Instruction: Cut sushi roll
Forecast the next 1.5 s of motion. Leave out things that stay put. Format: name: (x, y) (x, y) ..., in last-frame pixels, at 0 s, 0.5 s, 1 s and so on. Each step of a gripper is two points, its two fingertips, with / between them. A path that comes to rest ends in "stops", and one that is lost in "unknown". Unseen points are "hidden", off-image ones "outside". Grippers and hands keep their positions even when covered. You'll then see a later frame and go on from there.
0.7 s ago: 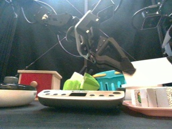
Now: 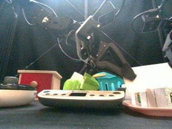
white flat blade: (149, 78) (149, 87) (148, 93) (149, 90)
toy sushi roll: (154, 98) (157, 98) (159, 98) (159, 98)
white and black toy cooktop: (81, 99) (80, 99) (78, 99) (78, 99)
left gripper: (134, 80)/(136, 76) (134, 88)/(137, 84) (134, 93)/(137, 89) (134, 91)/(137, 88)

